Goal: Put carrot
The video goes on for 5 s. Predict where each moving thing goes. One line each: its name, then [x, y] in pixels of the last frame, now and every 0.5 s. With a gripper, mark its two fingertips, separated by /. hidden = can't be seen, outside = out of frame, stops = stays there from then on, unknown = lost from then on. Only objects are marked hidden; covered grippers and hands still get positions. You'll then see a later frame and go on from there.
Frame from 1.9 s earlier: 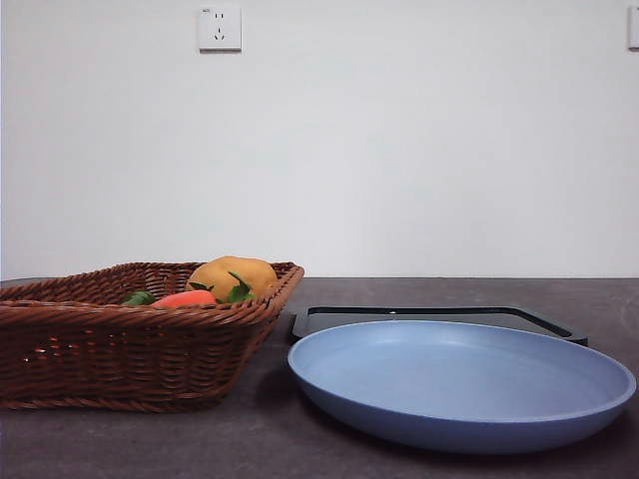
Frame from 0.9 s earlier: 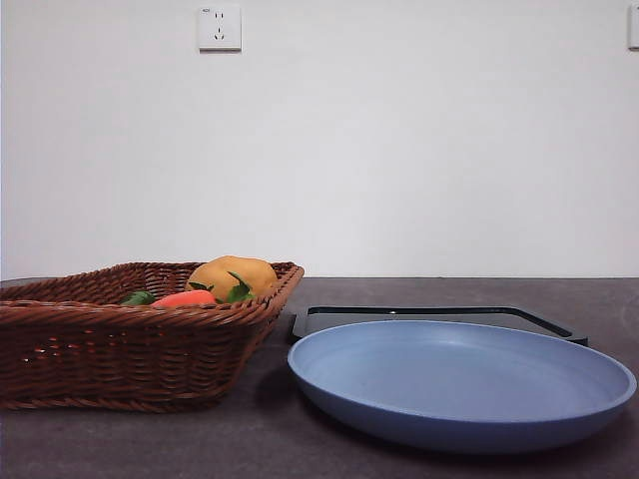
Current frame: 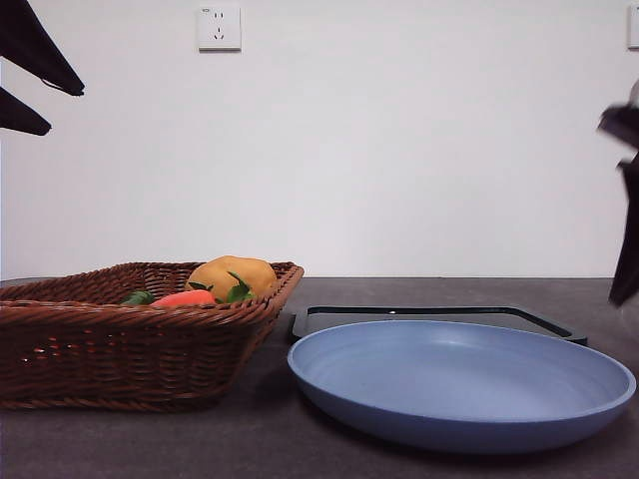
blue plate: [461, 385] [462, 384] [491, 321] [505, 242] [505, 241] [503, 241] [497, 279] [493, 283] [487, 256] [450, 303] [444, 312]
orange carrot with green leaves: [180, 308] [180, 308] [180, 308] [180, 308] [182, 308] [235, 83] [395, 192] [469, 243] [490, 237] [456, 290] [449, 299]
left gripper: [82, 91]/[48, 130] [83, 92]/[49, 131] [132, 142]/[93, 171] [199, 270]/[162, 270] [188, 321]/[168, 319] [278, 64]/[241, 68] [451, 178]/[403, 176] [512, 223]/[457, 223] outside outside outside
right gripper: [613, 303]/[637, 317] [574, 373]/[598, 396] [622, 308]/[628, 327] outside outside outside [634, 271]/[637, 293] [632, 268]/[637, 290] [597, 248]/[606, 258] [541, 300]/[550, 307] [547, 247]/[575, 260]

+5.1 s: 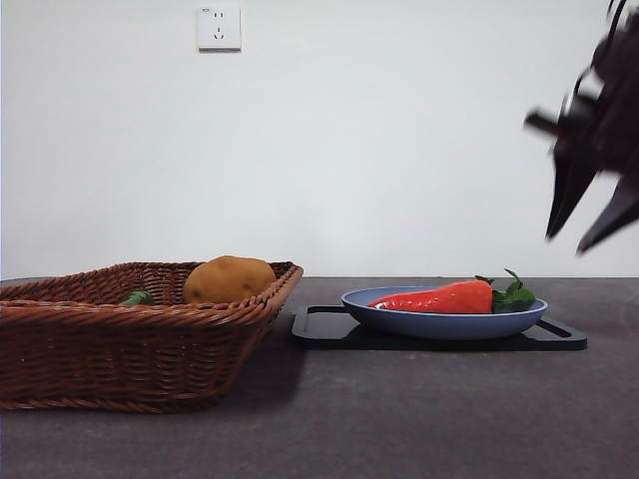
right gripper: [549, 238]/[580, 251] [570, 99]/[576, 100] outside [613, 81]/[618, 91] [613, 81]/[618, 91] [613, 81]/[618, 91] [613, 81]/[618, 91] [613, 81]/[618, 91] [613, 81]/[618, 91] [613, 81]/[618, 91] outside

